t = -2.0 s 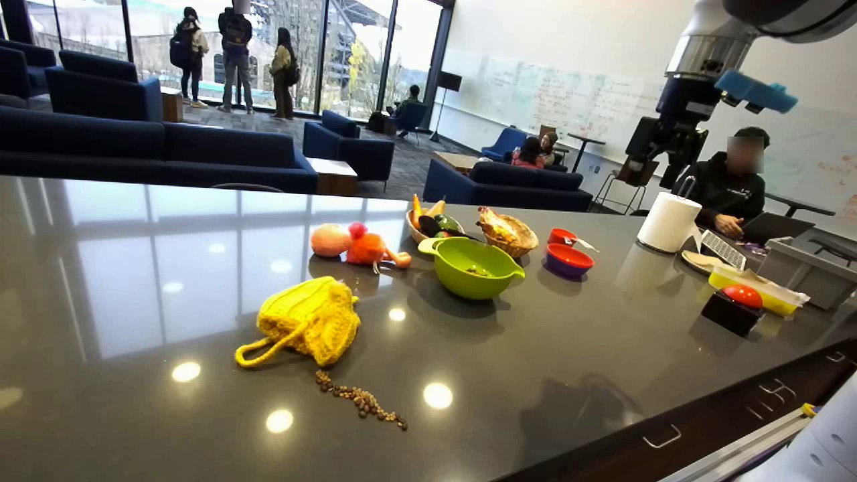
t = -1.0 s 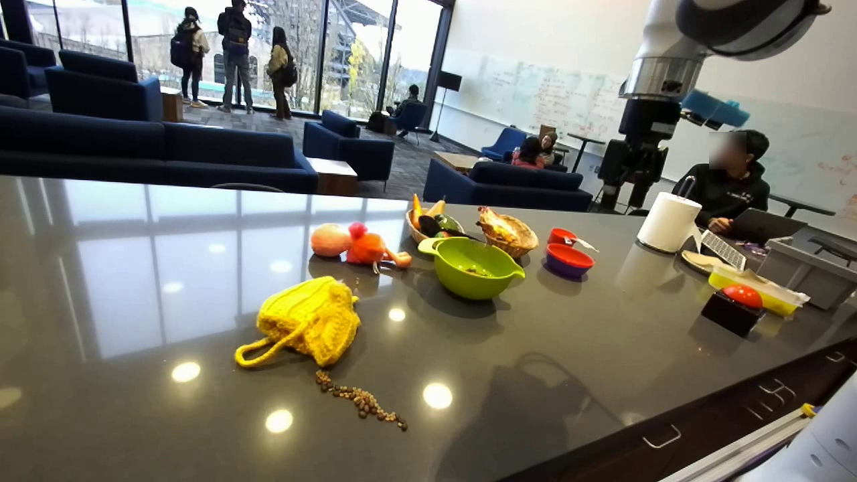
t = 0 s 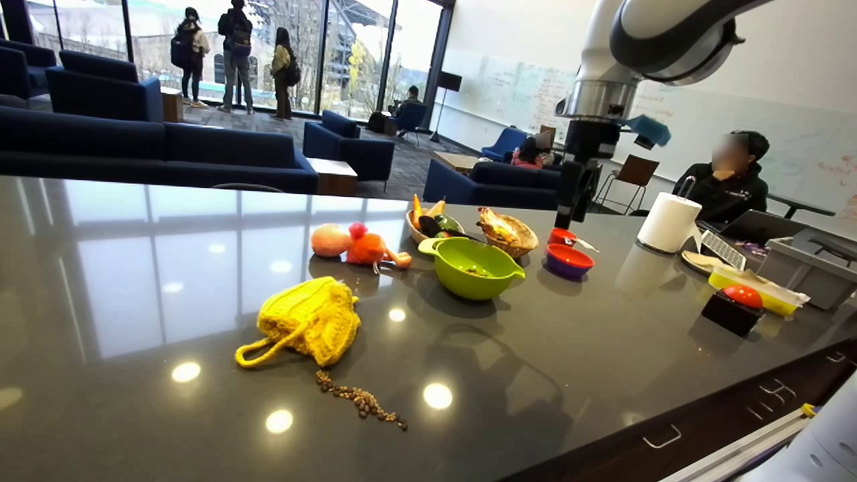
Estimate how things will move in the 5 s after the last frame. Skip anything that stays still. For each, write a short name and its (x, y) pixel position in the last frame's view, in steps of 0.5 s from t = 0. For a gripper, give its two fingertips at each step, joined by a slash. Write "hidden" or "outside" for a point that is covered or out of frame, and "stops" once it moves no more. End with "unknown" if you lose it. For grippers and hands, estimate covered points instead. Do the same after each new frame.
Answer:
gripper: (575, 222)/(561, 229) (527, 221)/(511, 229) (472, 231)/(454, 239) (425, 244)/(405, 251) (388, 253)/(364, 260) (355, 260)/(328, 267) (334, 269)/(309, 277) (329, 272)/(311, 283) (337, 285)/(325, 297) (336, 301)/(327, 311) (330, 308)/(324, 319)

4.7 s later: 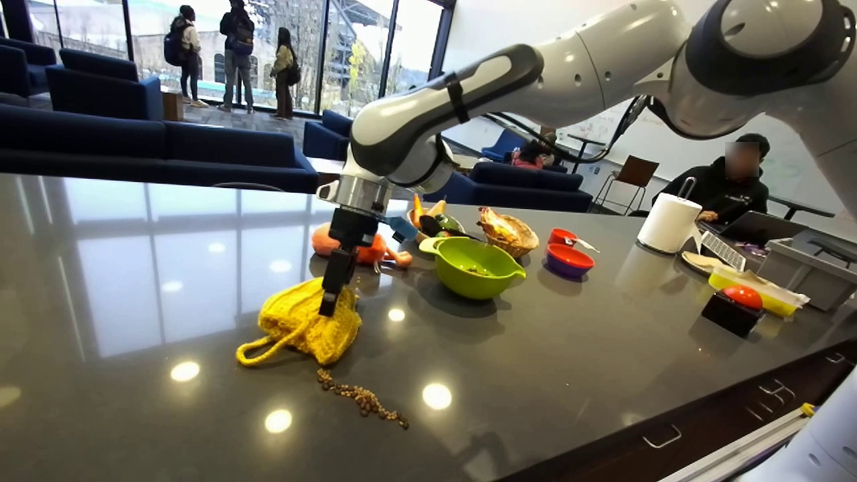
yellow knitted cloth: (308, 321) (306, 323) (305, 324) (308, 322) (335, 314) (381, 299) (414, 292) (401, 291) (394, 283) (380, 267) (372, 269)
gripper: (335, 304)/(326, 314) (329, 312)/(324, 323) (326, 324)/(324, 330) (327, 326)/(327, 327) (356, 321)/(356, 322) (403, 305)/(402, 306) (433, 292)/(432, 293) (411, 281)/(411, 281) (392, 257)/(392, 259) (372, 228)/(372, 230) (358, 219)/(357, 220)

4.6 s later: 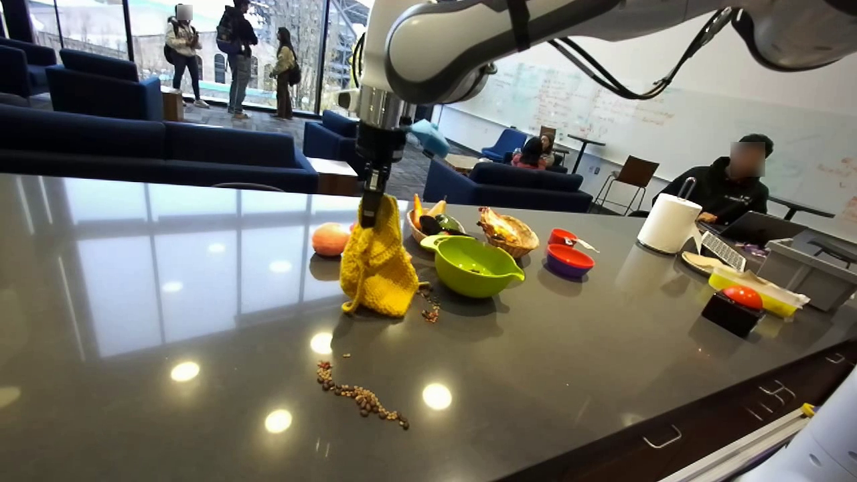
yellow knitted cloth: (378, 264) (371, 270) (364, 277) (368, 287) (371, 292) (371, 293) (371, 293) (372, 293) (364, 298) (335, 307) (299, 309)
gripper: (368, 224)/(367, 225) (358, 222)/(357, 223) (369, 248)/(369, 249) (374, 265)/(371, 270) (373, 277)/(368, 288) (361, 275)/(356, 294) (365, 290)/(362, 310) (363, 295)/(362, 303) (356, 299)/(355, 303) (324, 299)/(322, 304) (289, 292)/(288, 297)

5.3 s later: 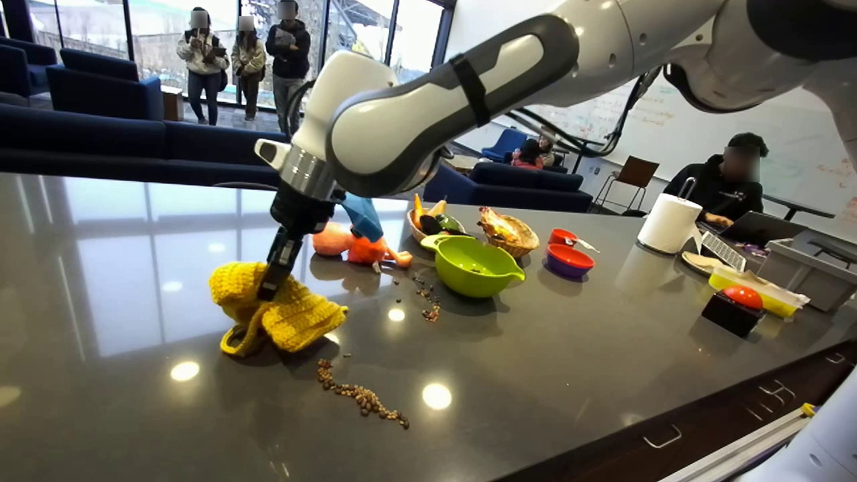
yellow knitted cloth: (273, 308) (280, 333) (288, 357) (299, 380) (365, 372) (444, 354) (502, 337) (534, 332) (566, 328) (585, 315) (590, 292)
pile of dried beans: (360, 399) (365, 401) (369, 403) (376, 404) (420, 404) (470, 403) (496, 397) (504, 395) (512, 392) (517, 390) (521, 388)
gripper: (266, 290)/(264, 296) (247, 302)/(244, 308) (247, 337)/(244, 343) (293, 381)/(291, 387) (364, 381)/(363, 386) (448, 360)/(448, 365) (500, 341)/(499, 346) (526, 334)/(526, 339) (559, 327)/(558, 333) (595, 314)/(593, 319) (596, 284)/(594, 289)

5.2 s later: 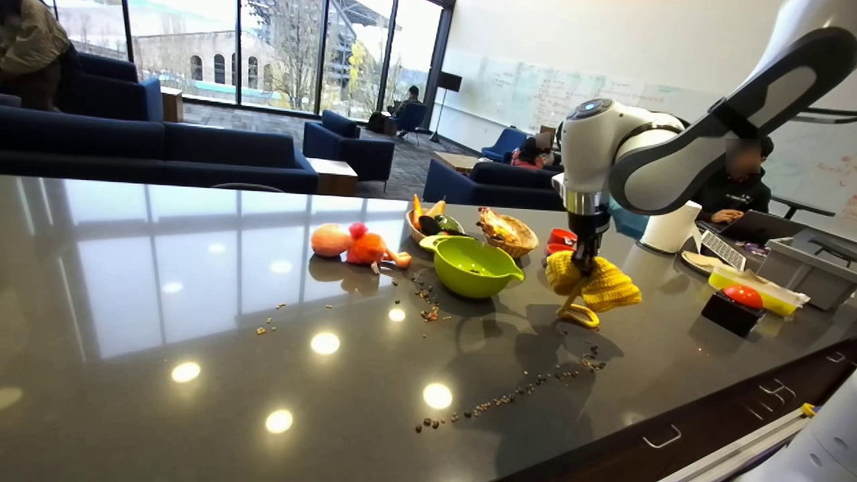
yellow knitted cloth: (592, 283) (573, 276) (551, 287) (547, 300) (553, 319) (575, 330) (610, 334) (643, 336) (637, 318) (621, 296) (597, 282)
gripper: (589, 271)/(586, 276) (571, 262)/(569, 267) (547, 274)/(543, 278) (542, 290)/(538, 293) (547, 310)/(542, 313) (569, 327)/(564, 329) (608, 329)/(603, 331) (644, 325)/(639, 328) (645, 310)/(640, 313) (623, 282)/(618, 285) (601, 269)/(595, 272)

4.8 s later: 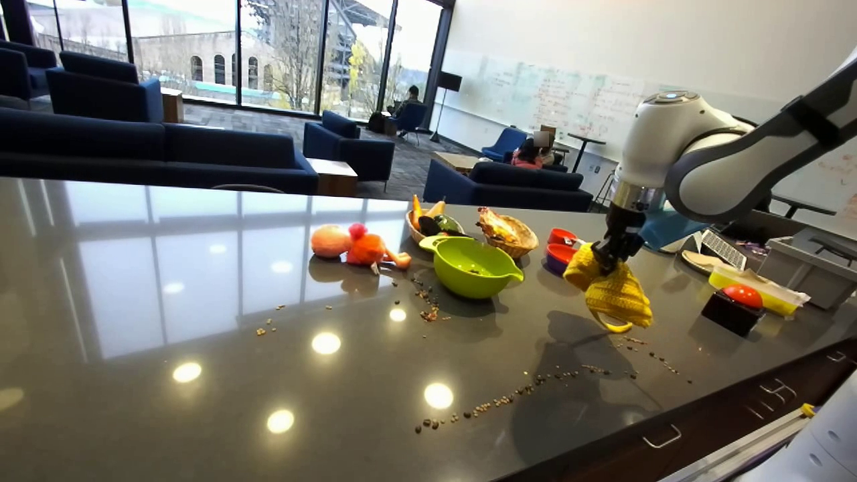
yellow knitted cloth: (609, 287) (578, 280) (545, 279) (510, 280) (476, 282) (463, 302) (464, 336) (465, 353) (461, 345) (448, 317) (429, 295)
gripper: (611, 273)/(606, 276) (581, 267)/(575, 270) (551, 263)/(545, 266) (519, 262)/(514, 266) (475, 261)/(470, 264) (460, 284)/(455, 287) (463, 326)/(458, 329) (464, 346)/(460, 349) (456, 340)/(452, 344) (443, 311)/(440, 314) (421, 292)/(417, 294)

